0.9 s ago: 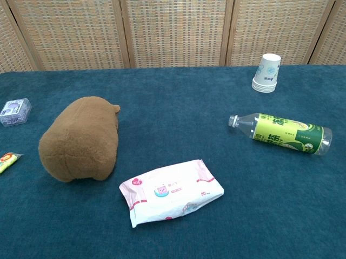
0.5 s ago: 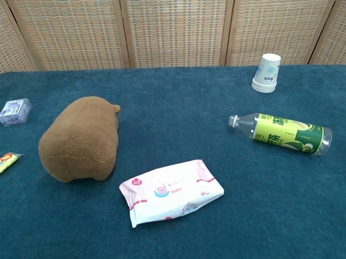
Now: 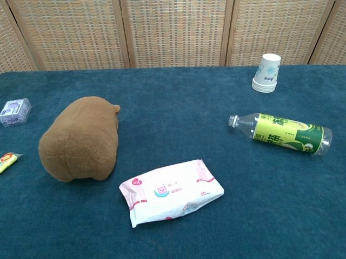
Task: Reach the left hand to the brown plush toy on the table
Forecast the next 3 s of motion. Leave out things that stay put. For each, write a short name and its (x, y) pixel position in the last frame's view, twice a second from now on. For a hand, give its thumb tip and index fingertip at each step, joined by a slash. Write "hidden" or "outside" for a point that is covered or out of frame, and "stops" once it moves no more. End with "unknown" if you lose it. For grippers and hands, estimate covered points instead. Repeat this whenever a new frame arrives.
left robot hand: outside outside (18, 91)/(27, 78) (41, 96)/(47, 87) (63, 105)/(69, 98) (71, 108)/(76, 101) (72, 109)/(78, 102)

